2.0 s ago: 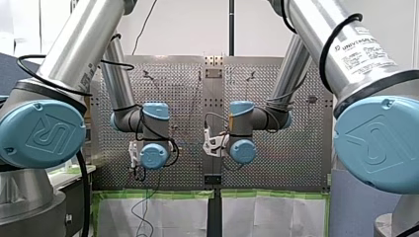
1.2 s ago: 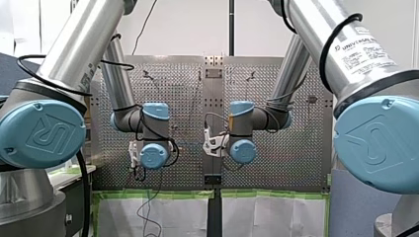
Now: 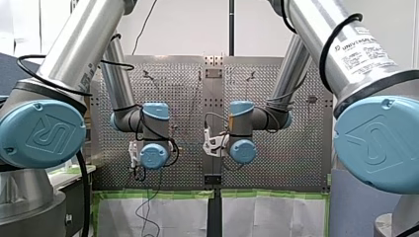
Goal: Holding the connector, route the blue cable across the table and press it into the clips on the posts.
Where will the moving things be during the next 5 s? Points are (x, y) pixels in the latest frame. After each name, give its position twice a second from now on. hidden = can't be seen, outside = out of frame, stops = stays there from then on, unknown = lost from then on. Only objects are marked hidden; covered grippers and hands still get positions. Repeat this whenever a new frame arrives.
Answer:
blue cable with connector: (156, 183) (156, 183) (156, 183) (156, 183) (156, 183) (156, 183) (155, 182) (151, 179) (152, 175) (153, 170) (153, 165)
robot's left gripper: (165, 144) (165, 144) (165, 144) (165, 144) (165, 144) (165, 144) (163, 144) (158, 140) (159, 143) (165, 136) (157, 124)
robot's right gripper: (223, 141) (223, 140) (223, 141) (223, 141) (223, 141) (224, 152) (224, 152) (224, 152) (222, 147) (211, 121) (207, 98)

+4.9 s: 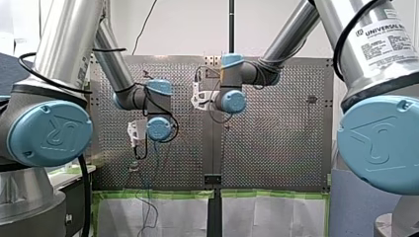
blue cable with connector: (154, 167) (148, 160) (141, 153) (131, 147) (122, 141) (117, 136) (122, 139) stops
robot's left gripper: (159, 126) (150, 115) (144, 99) (133, 79) (124, 68) (119, 68) (128, 80) stops
robot's right gripper: (207, 101) (203, 102) (195, 98) (192, 88) (189, 86) (188, 78) (186, 67) (182, 74) stops

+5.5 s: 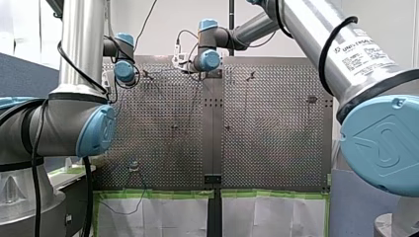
robot's left gripper: (125, 82) (124, 84) (126, 87) (124, 90) (130, 82) (133, 75) (143, 69) (147, 71) (150, 74) (149, 77) (150, 79)

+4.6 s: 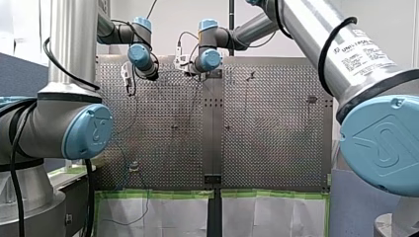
blue cable with connector: (127, 140) (123, 138) (124, 139) (126, 142) (132, 148) (136, 161) (137, 163) (134, 164) (133, 163) (137, 159) (138, 157)
robot's left gripper: (149, 78) (149, 79) (146, 85) (145, 92) (145, 98) (148, 105) (149, 117) (151, 126) (151, 133) (154, 133) (156, 135)
robot's right gripper: (186, 72) (186, 72) (185, 75) (185, 81) (186, 95) (189, 107) (189, 111) (191, 119) (196, 128) (199, 126) (202, 126)

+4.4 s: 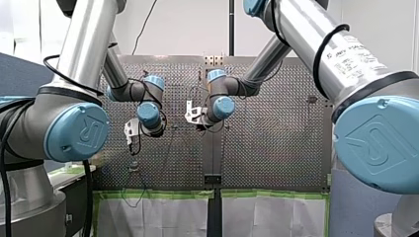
blue cable with connector: (137, 160) (137, 158) (138, 155) (139, 153) (138, 152) (137, 150) (137, 150) (138, 147) (140, 141) (142, 135) (144, 131)
robot's left gripper: (153, 133) (155, 136) (156, 132) (156, 129) (154, 129) (152, 131) (155, 127) (161, 121) (166, 124) (175, 125) (180, 128)
robot's right gripper: (198, 126) (201, 126) (203, 126) (209, 125) (211, 124) (211, 125) (211, 125) (211, 126) (212, 126) (215, 122) (216, 122)

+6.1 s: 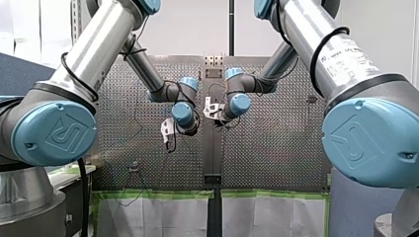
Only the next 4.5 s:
blue cable with connector: (145, 131) (145, 131) (145, 130) (145, 130) (145, 127) (144, 125) (145, 122) (151, 116) stops
robot's left gripper: (187, 131) (184, 131) (184, 131) (187, 128) (187, 122) (185, 108) (182, 89) (182, 76) (183, 80) (184, 82)
robot's right gripper: (216, 122) (216, 122) (216, 122) (215, 122) (216, 112) (218, 94) (222, 77) (223, 67) (223, 73) (224, 71)

